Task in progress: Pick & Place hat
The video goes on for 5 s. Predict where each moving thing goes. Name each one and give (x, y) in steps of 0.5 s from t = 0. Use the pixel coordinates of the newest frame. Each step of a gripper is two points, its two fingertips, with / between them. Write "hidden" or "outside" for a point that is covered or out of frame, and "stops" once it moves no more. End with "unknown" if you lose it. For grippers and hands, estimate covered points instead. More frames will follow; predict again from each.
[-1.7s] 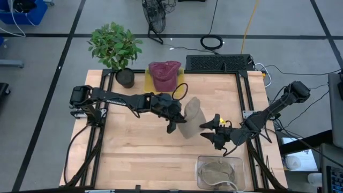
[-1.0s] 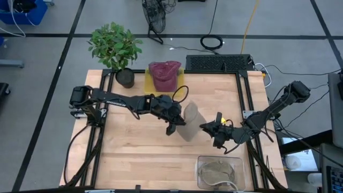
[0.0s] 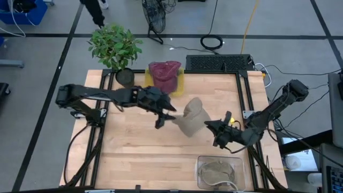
beige cap: (192, 118) (197, 120) (204, 121) (209, 131) (213, 143) (214, 135) (219, 126) (220, 134) (214, 146) (212, 153) (216, 153)
robot's left gripper: (176, 112)/(176, 119) (168, 102)/(169, 108) (170, 100)/(171, 106) (171, 99)/(172, 105) (172, 96)/(173, 101) stops
robot's right gripper: (204, 123)/(204, 123) (216, 118)/(216, 118) (227, 121)/(227, 121) (234, 125)/(234, 125) (238, 133)/(238, 133) (239, 127)/(239, 127) (242, 118)/(242, 117) (244, 120)/(244, 120) (247, 129)/(247, 129) (216, 133)/(216, 133) (216, 128)/(216, 128)

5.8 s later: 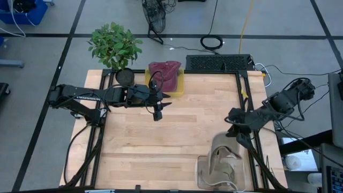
beige cap: (223, 152) (221, 158) (221, 158) (220, 159) (220, 164) (220, 169) (220, 172) stops
robot's right gripper: (227, 136)/(227, 136) (224, 145)/(225, 144) (224, 144)/(224, 144) (226, 135)/(226, 135) (222, 150)/(222, 149) (227, 157)/(228, 156) (228, 168)/(228, 163) (233, 178)/(231, 172) (220, 169)/(219, 165) (230, 169)/(230, 167) (231, 173)/(229, 171)

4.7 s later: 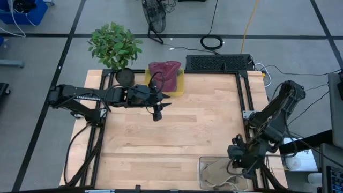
robot's right gripper: (233, 168)/(233, 167) (232, 180)/(230, 178) (231, 188)/(230, 187) (222, 182)/(222, 181) (221, 183)/(221, 183) (225, 163)/(225, 163) (233, 169)/(233, 169) (231, 177)/(231, 177) (226, 184)/(226, 184) (218, 180)/(218, 180) (209, 159)/(209, 159)

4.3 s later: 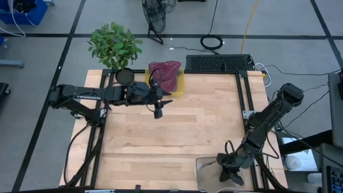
robot's left gripper: (172, 94)/(173, 100) (172, 94)/(173, 100) (172, 95)/(173, 100) (169, 97)/(170, 102) (166, 112)/(165, 117) (170, 102)/(170, 108) (154, 97)/(154, 103) (147, 100)/(147, 105) (147, 99)/(147, 104) (147, 99)/(147, 104) (152, 124)/(151, 129)
robot's right gripper: (221, 182)/(221, 182) (214, 173)/(214, 173) (201, 121)/(201, 121) (194, 109)/(194, 109) (195, 114)/(195, 114) (200, 105)/(200, 105) (210, 104)/(210, 104) stops

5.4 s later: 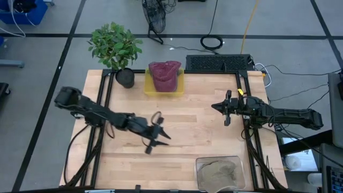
beige cap: (217, 176) (217, 176) (217, 176) (217, 176) (217, 176) (217, 176) (218, 176) (225, 175) (230, 174) stops
clear plastic bin: (220, 174) (220, 174) (220, 174) (220, 174) (220, 174) (220, 174) (221, 174) (229, 172) (233, 172) stops
robot's left gripper: (171, 140)/(169, 145) (179, 154)/(176, 160) (188, 162)/(185, 167) (190, 162)/(187, 167) (192, 163)/(189, 168) (192, 167)/(192, 167) (192, 167)/(192, 167) (202, 172)/(202, 172) (205, 162)/(205, 163) (198, 152)/(198, 152) (191, 130)/(191, 130)
robot's right gripper: (211, 105)/(211, 105) (216, 102)/(216, 102) (217, 102)/(217, 102) (216, 103)/(216, 103) (216, 103)/(216, 103) (216, 103)/(216, 103) (216, 106)/(216, 106) (216, 105)/(216, 105) (216, 110)/(216, 110) (214, 122)/(214, 122) (212, 123)/(212, 123)

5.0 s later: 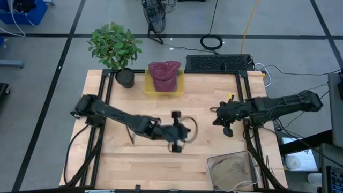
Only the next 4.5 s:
robot's left gripper: (191, 130)/(191, 130) (179, 109)/(179, 109) (179, 111)/(179, 111) (179, 111)/(179, 111) (179, 111)/(179, 111) (179, 111)/(179, 111) (179, 111)/(179, 111) (179, 111)/(179, 111) (179, 111)/(179, 112) (173, 111)/(173, 111)
robot's right gripper: (212, 123)/(212, 123) (227, 148)/(227, 148) (232, 160)/(232, 160) (234, 162)/(234, 162) (218, 157)/(218, 157) (217, 158)/(217, 158) (215, 152)/(215, 152) (216, 159)/(216, 159) (218, 157)/(218, 157) (209, 140)/(209, 140)

